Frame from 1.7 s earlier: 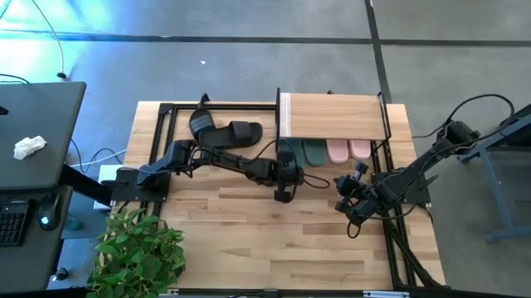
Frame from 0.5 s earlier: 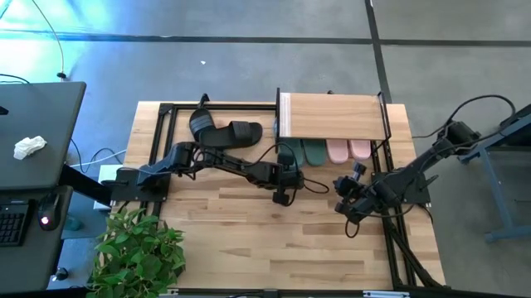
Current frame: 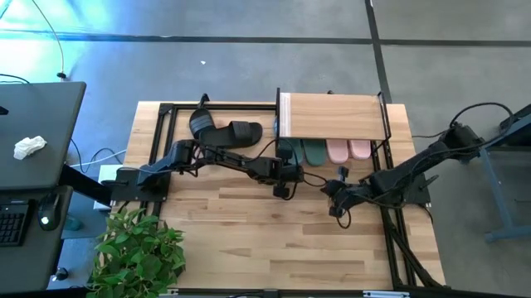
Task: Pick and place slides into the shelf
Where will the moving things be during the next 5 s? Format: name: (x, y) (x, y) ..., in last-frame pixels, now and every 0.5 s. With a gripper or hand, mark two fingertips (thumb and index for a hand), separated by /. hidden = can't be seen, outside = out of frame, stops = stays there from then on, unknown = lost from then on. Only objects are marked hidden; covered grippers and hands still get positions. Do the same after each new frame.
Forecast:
robot's left gripper: (290, 170)/(290, 170) (290, 165)/(290, 166) (292, 171)/(292, 171) (293, 178)/(293, 178) (287, 178)/(287, 178) (287, 178)/(286, 178) (284, 177)/(284, 178) (283, 165)/(283, 165) (244, 133)/(244, 133) (232, 134)/(232, 134) (233, 131)/(233, 131)
robot's right gripper: (320, 191)/(320, 191) (321, 177)/(321, 177) (318, 170)/(318, 170) (317, 171)/(317, 171) (314, 165)/(314, 165) (313, 165)/(313, 165) (309, 174)/(309, 174) (312, 174)/(312, 174) stops

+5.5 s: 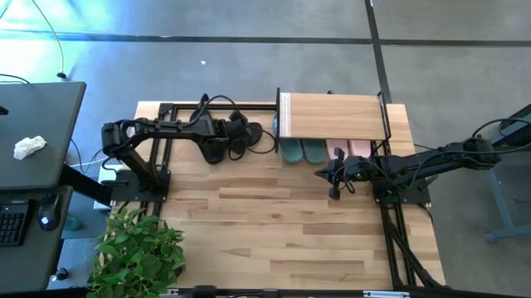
black slide sandal: (231, 136) (231, 136) (231, 136) (234, 134) (238, 132) (253, 130) (269, 128) (282, 127) (284, 131) (286, 135) (287, 136)
robot's left gripper: (232, 130)/(230, 132) (240, 125)/(233, 132) (242, 128)/(237, 133) (238, 127)/(238, 127) (238, 122)/(238, 122) (246, 108)/(246, 108) (266, 110)/(266, 110) (276, 124)/(276, 124) (280, 132)/(280, 132) (281, 133)/(281, 133) (283, 135)/(283, 135)
robot's right gripper: (314, 174)/(314, 174) (314, 174)/(314, 174) (315, 174)/(315, 174) (315, 174)/(315, 174) (315, 173)/(315, 173) (314, 172)/(314, 172) (310, 153)/(310, 153) (311, 142)/(314, 137) (308, 133)/(310, 126) (303, 130)/(307, 126) (304, 126)/(307, 124)

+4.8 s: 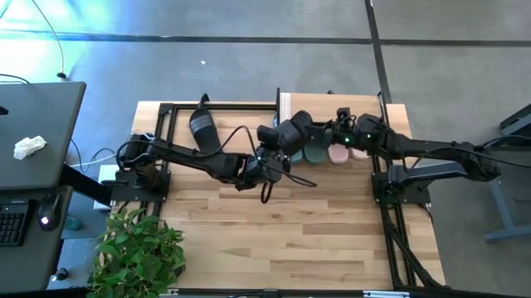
black slide sandal: (287, 137) (286, 136) (287, 134) (298, 126) (312, 114) (319, 106) (321, 107) (321, 110) stops
hand on the right: outside outside outside outside outside outside (380, 284)/(378, 275) (374, 277)/(370, 269) (372, 279)/(368, 268) stops
robot's left gripper: (282, 134)/(282, 134) (284, 136)/(284, 136) (285, 135)/(284, 140) (277, 132)/(274, 143) (277, 141)/(273, 153) (277, 145)/(272, 158) (277, 139)/(273, 154) stops
robot's right gripper: (304, 126)/(307, 123) (305, 124)/(306, 124) (306, 121)/(306, 121) (312, 115)/(312, 115) (330, 84)/(331, 83) (328, 79)/(328, 79) (323, 79)/(323, 78) (324, 85)/(325, 85) (324, 88)/(325, 87) (322, 87)/(325, 83) (324, 84)/(328, 79)

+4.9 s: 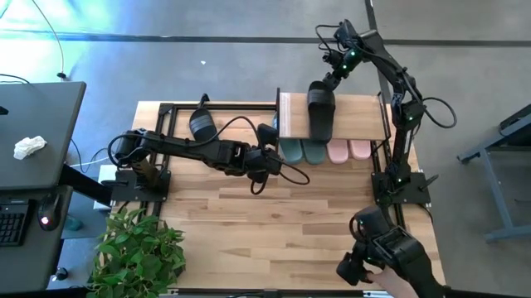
black slide sandal: (207, 136) (207, 136) (207, 136) (206, 136) (206, 136) (206, 136) (206, 136) (208, 135) (212, 136) (227, 123) (252, 108)
hand on the right: (368, 275)/(365, 264) (377, 288)/(374, 276) outside outside outside outside outside outside outside outside outside
robot's left gripper: (278, 139)/(273, 154) (275, 139)/(270, 154) (246, 136)/(244, 150) (223, 144)/(222, 157) (215, 149)/(217, 163) (207, 151)/(209, 164) (210, 150)/(212, 163) (216, 156)/(216, 158) (217, 155)/(217, 157) (230, 148)/(230, 150) (250, 136)/(250, 138)
robot's right gripper: (324, 86)/(328, 81) (325, 72)/(330, 67) (322, 87)/(324, 79) (324, 129)/(324, 119) (330, 141)/(332, 132) (330, 141)/(331, 132) (330, 141)/(331, 132) (329, 144)/(330, 135) (329, 141)/(331, 132) (339, 136)/(342, 127) (348, 138)/(351, 129)

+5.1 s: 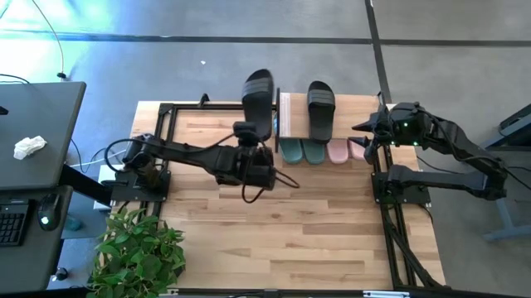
black slide sandal: (258, 105) (285, 103) (296, 106) (296, 108) stops
robot's left gripper: (256, 134)/(256, 136) (281, 131)/(281, 134) (292, 133)/(293, 135) (294, 131)/(294, 133) (294, 132)/(295, 134) (295, 132)/(295, 136) (297, 135)/(297, 143) (299, 139)/(298, 146) (299, 138)/(297, 147) (301, 132)/(298, 142) (279, 112)/(278, 121)
robot's right gripper: (348, 138)/(351, 129) (348, 139)/(351, 130) (348, 139)/(352, 130) (348, 139)/(351, 130) (348, 140)/(352, 131) (349, 141)/(352, 133) (350, 145)/(352, 136) (350, 146)/(352, 137) (350, 146)/(352, 137) (350, 144)/(353, 135) (355, 147)/(357, 140)

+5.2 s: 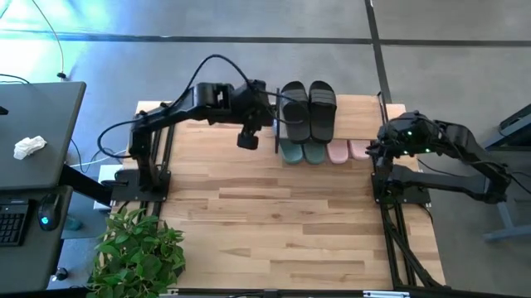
robot's left gripper: (268, 116)/(267, 120) (292, 151)/(292, 151) (302, 160)/(302, 160) (281, 131)/(281, 131) (246, 122)/(246, 122) (210, 125)/(210, 125) (195, 129)/(195, 129) (189, 135)/(189, 135) (198, 140)/(198, 140) (204, 145)/(204, 145) (208, 150)/(208, 150)
robot's right gripper: (364, 153)/(365, 149) (371, 170)/(371, 170) (341, 161)/(341, 161) (383, 137)/(383, 137) (420, 135)/(420, 135) (402, 134)/(402, 134) (383, 136)/(383, 136) (364, 138)/(364, 138) (340, 147)/(340, 147) (335, 151)/(335, 151) (336, 145)/(336, 145)

